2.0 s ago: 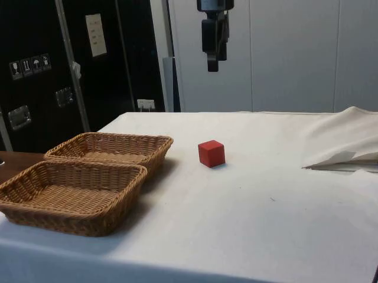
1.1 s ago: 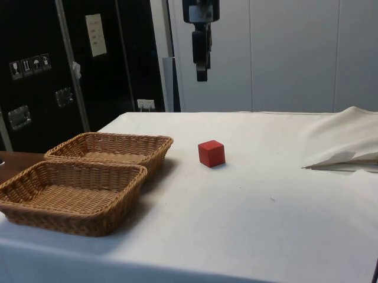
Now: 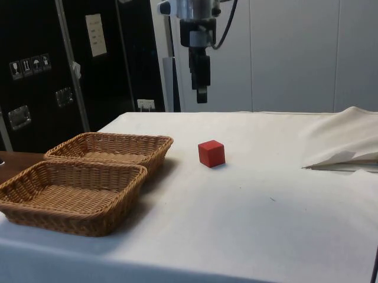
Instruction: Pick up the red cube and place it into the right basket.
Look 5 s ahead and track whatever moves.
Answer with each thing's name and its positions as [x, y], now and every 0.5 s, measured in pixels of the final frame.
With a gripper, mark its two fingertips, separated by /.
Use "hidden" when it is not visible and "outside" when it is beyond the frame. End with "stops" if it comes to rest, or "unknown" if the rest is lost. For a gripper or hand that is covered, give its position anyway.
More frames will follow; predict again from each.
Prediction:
black robot gripper: [202, 101]/[197, 88] [206, 114]/[197, 101] [209, 127]/[198, 114] [213, 139]/[198, 127] [216, 141]/[200, 128] [216, 149]/[200, 136] [218, 157]/[201, 144] [219, 159]/[202, 145] [220, 161]/[204, 148] [219, 163]/[207, 151] [216, 159]/[208, 150]

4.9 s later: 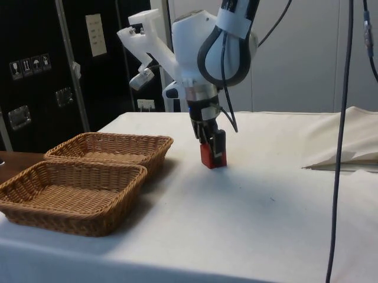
red cube: [213, 155] [208, 138] [203, 121] [194, 112] [178, 111] [159, 112] [140, 117] [120, 124] [101, 133] [100, 149] [101, 156]
black robot gripper: [217, 162]/[209, 153] [212, 145]/[204, 136] [207, 129]/[199, 121] [198, 120]/[191, 111] [181, 118]/[175, 110] [162, 119]/[158, 111] [142, 124]/[138, 116] [121, 131]/[120, 122] [102, 141]/[102, 131] [99, 156]/[101, 145] [98, 159]/[101, 145]

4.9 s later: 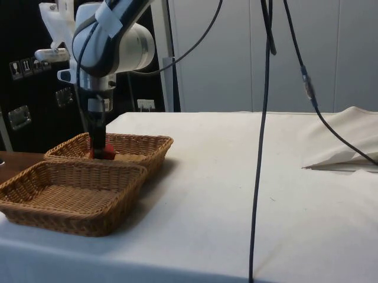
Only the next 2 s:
black robot gripper: [98, 159]/[101, 146] [99, 160]/[101, 144] [98, 144]/[100, 130] [97, 129]/[100, 116] [97, 117]/[99, 104]

